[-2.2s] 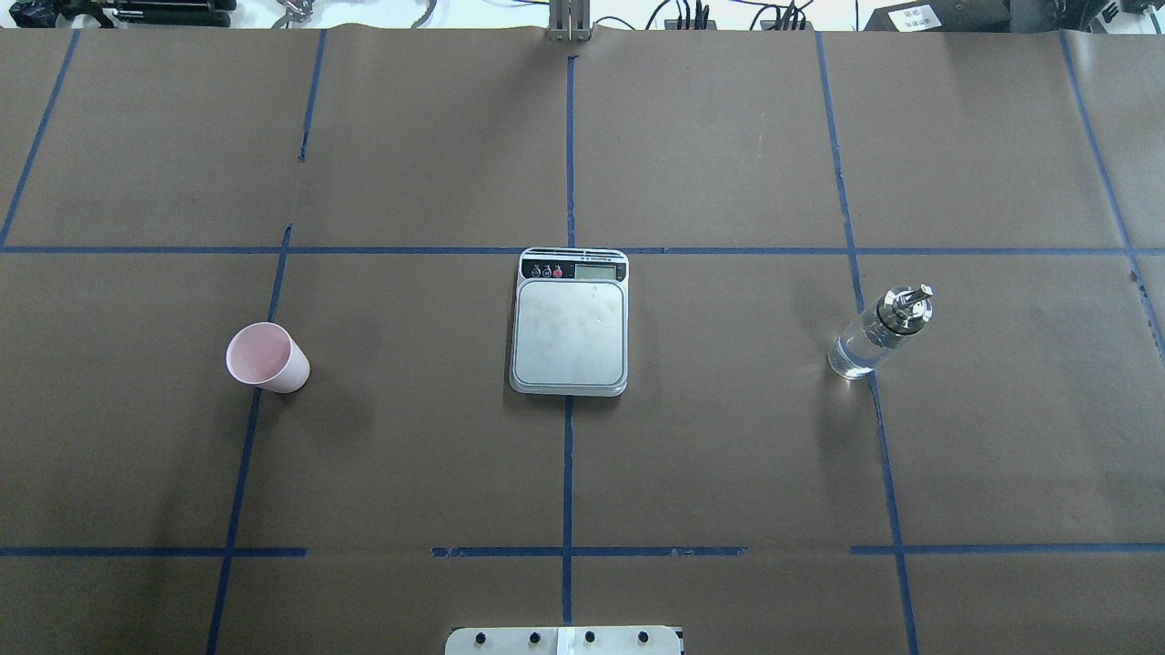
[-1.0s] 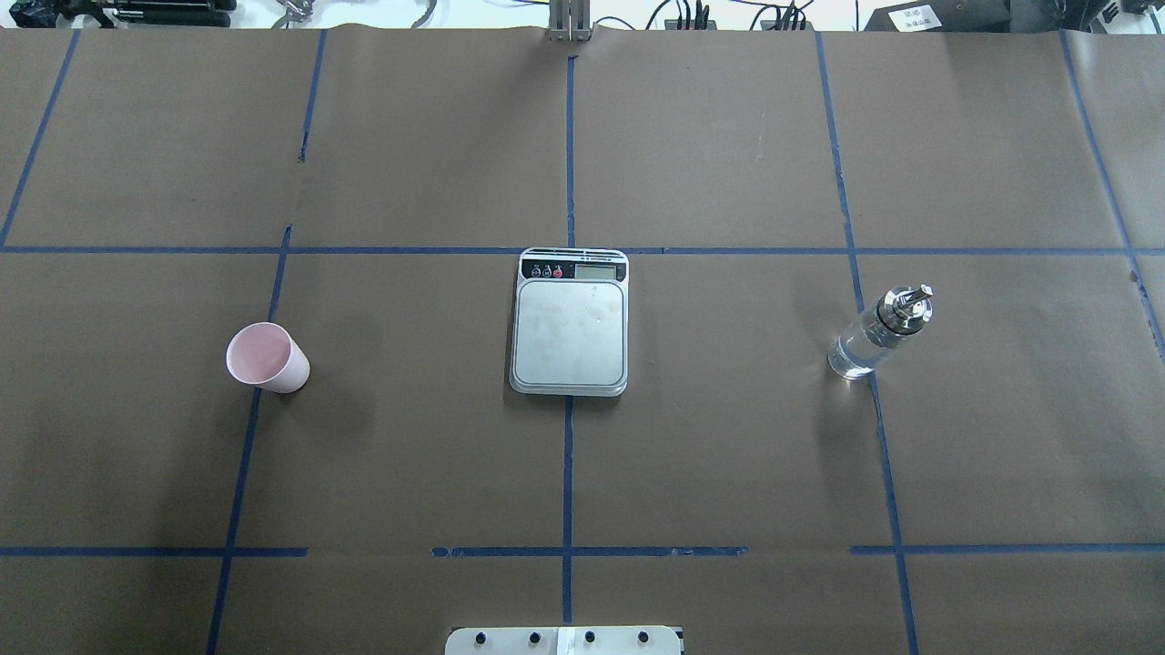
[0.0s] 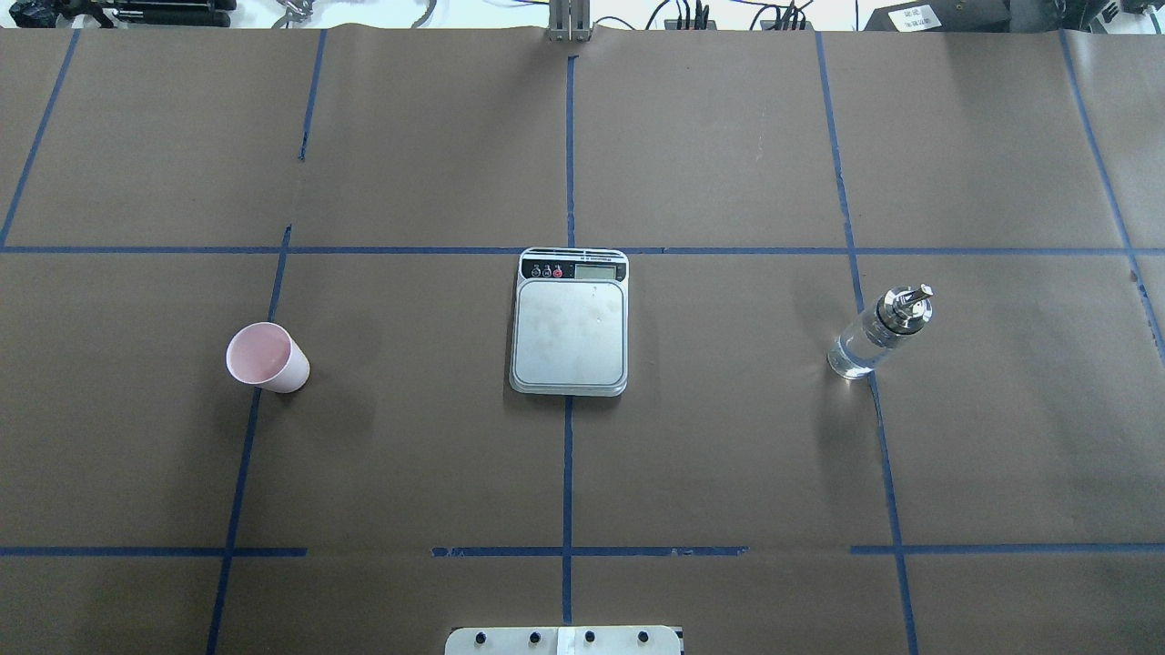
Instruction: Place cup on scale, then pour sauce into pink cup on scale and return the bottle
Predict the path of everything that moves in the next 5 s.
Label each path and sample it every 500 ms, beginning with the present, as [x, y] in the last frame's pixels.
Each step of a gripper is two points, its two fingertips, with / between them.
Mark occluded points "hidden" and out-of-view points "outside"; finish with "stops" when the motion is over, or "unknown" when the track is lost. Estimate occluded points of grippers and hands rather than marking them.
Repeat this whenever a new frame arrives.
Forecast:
pink cup: [269, 358] [269, 358] [269, 358] [269, 358] [269, 358] [289, 350] [321, 336] [448, 296] [550, 291] [588, 308] [580, 311]
left gripper: outside [31, 211]/[27, 222] [138, 284]/[136, 293] [221, 324]/[209, 327] [243, 342]/[228, 343] [264, 337]/[250, 339] [298, 319]/[286, 321] [441, 268]/[431, 270] [553, 262]/[544, 262] [595, 281]/[586, 281] [593, 285]/[579, 284]

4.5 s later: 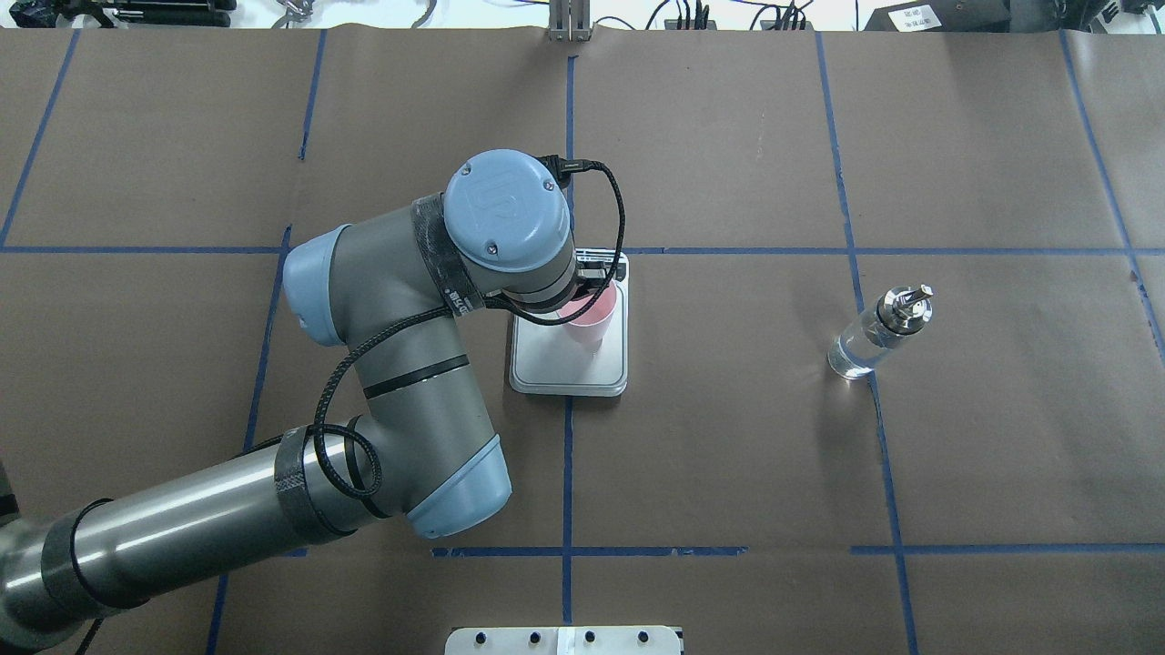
left gripper: [595, 282]/[586, 282] [593, 285]/[578, 284] [590, 289]/[570, 285] [536, 277]/[516, 277] [324, 246]/[312, 254] outside outside outside outside outside outside
right gripper: outside outside outside outside [1094, 204]/[1158, 186] [996, 271]/[1069, 259] [883, 347]/[968, 343] [866, 358]/[949, 358] [850, 352]/[929, 352] [849, 350]/[928, 350] [834, 346]/[914, 345]

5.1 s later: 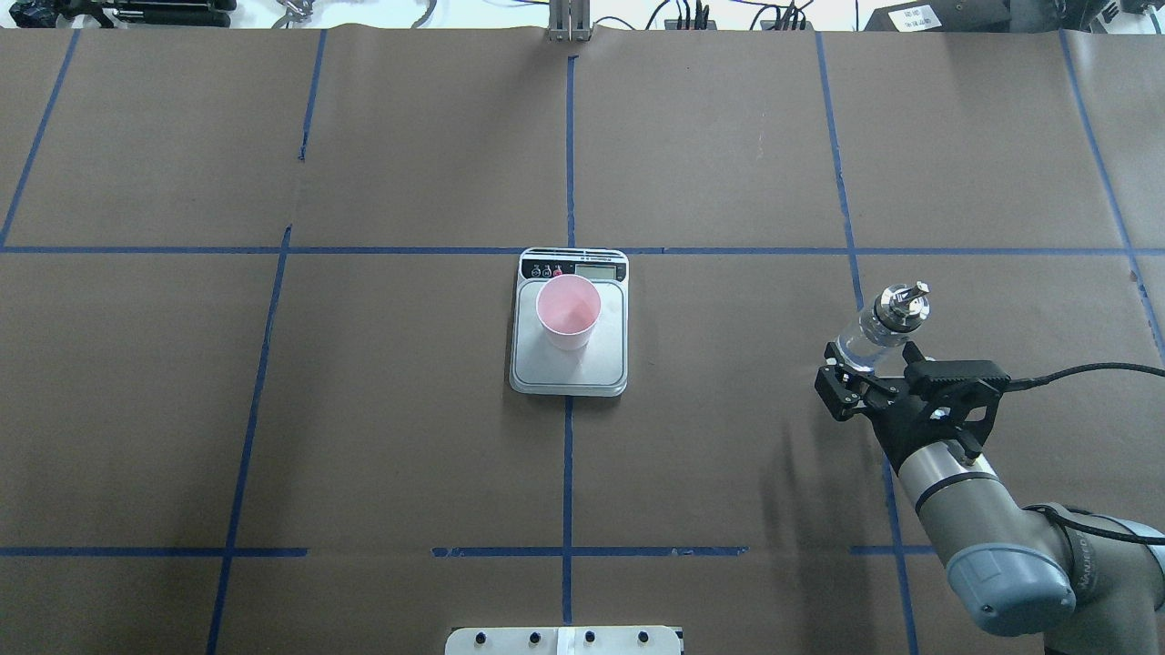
clear glass bottle with metal spout: [876, 333] [877, 335] [877, 335] [877, 335] [877, 335] [875, 320] [873, 304] [869, 291] [856, 271] [844, 253] [841, 256]
right gripper: [830, 346]/[910, 344] [832, 342]/[912, 342] [836, 341]/[915, 341] [841, 335]/[921, 335] [844, 328]/[924, 328] [843, 312]/[917, 317] [842, 293]/[908, 304] [838, 282]/[902, 294] [823, 265]/[893, 272] [809, 251]/[884, 253] [806, 252]/[883, 253]

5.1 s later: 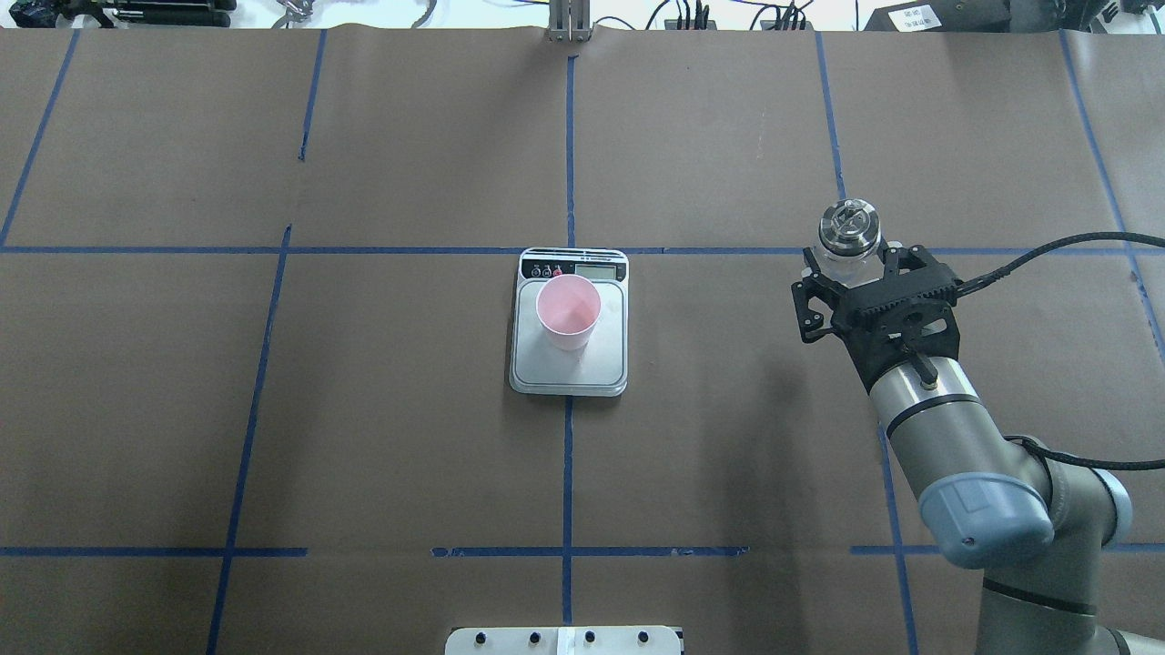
clear glass bottle with metal spout: [841, 257] [815, 245] [792, 230] [770, 218] [737, 222] [726, 222] [717, 226] [711, 231] [707, 236] stops
right gripper: [806, 253]/[883, 253] [782, 253]/[850, 231] [767, 247]/[821, 211] [754, 239]/[794, 199] [733, 238]/[757, 200] [728, 237]/[742, 199] [716, 237]/[729, 202] [708, 240]/[720, 208] [703, 245]/[712, 215] [697, 249]/[705, 221] [696, 250]/[703, 223]

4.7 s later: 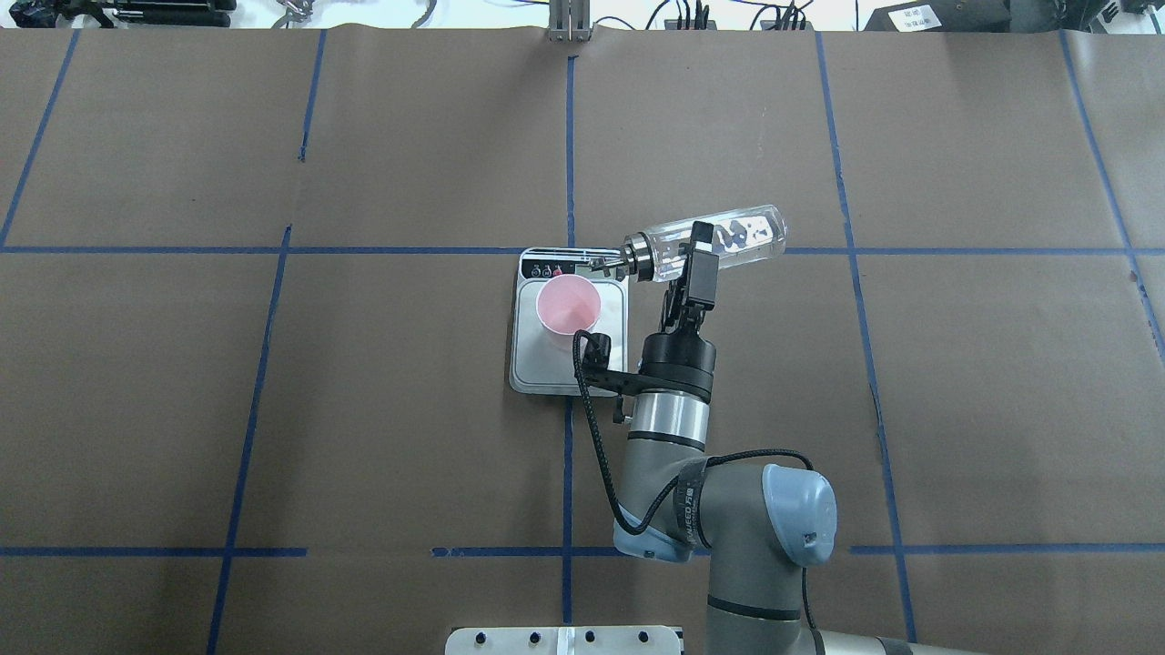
clear glass bottle with metal spout: [701, 244] [702, 242] [703, 240] [703, 239] [702, 238] [702, 238] [701, 238] [698, 235] [692, 240] [687, 250] [664, 268]
right gripper: [695, 251]/[703, 224] [696, 250]/[704, 223] [697, 249]/[704, 222] [697, 248]/[704, 221] [697, 247]/[704, 220] [696, 247]/[703, 219] [696, 247]/[703, 219] [694, 244]/[701, 217] [690, 250]/[701, 219] [688, 261]/[704, 227] [653, 284]/[691, 247]

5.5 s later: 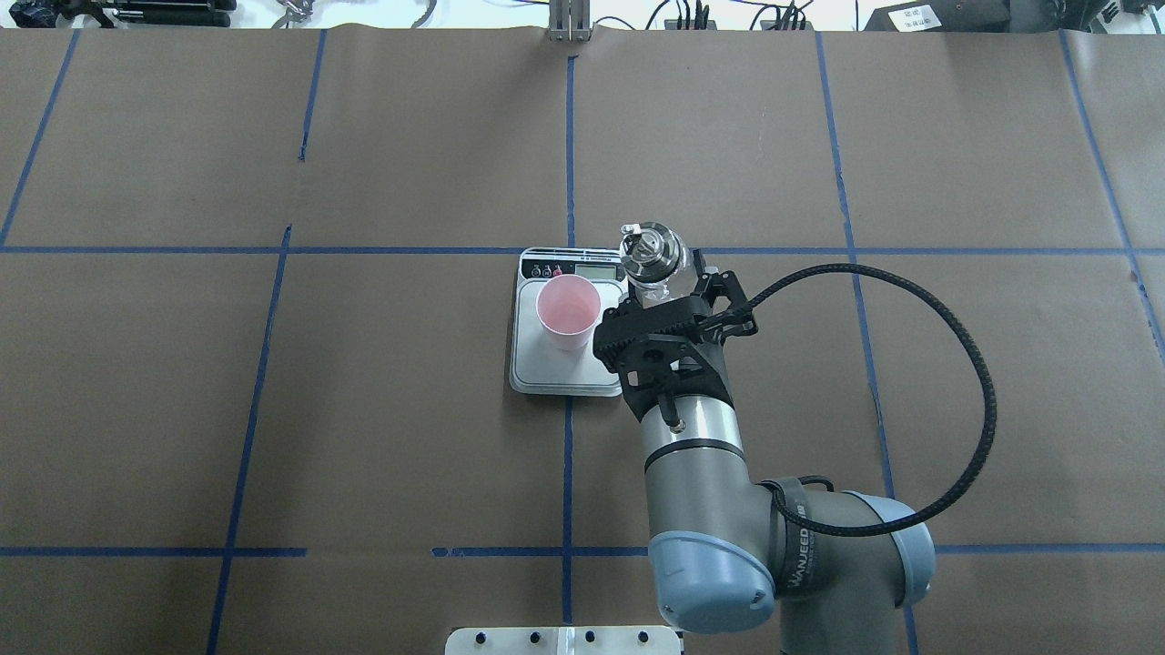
clear glass bottle with metal spout: [663, 271] [719, 283] [813, 308] [851, 320] [865, 316] [872, 316] [872, 319] stops
right gripper: [630, 286]/[697, 258] [683, 286]/[755, 285] [780, 303]/[849, 312] [822, 313]/[886, 324] [838, 309]/[900, 320] [845, 309]/[906, 319] [845, 311]/[906, 323] [845, 312]/[906, 324] [843, 313]/[908, 325] [839, 314]/[914, 324] [836, 315]/[919, 322]

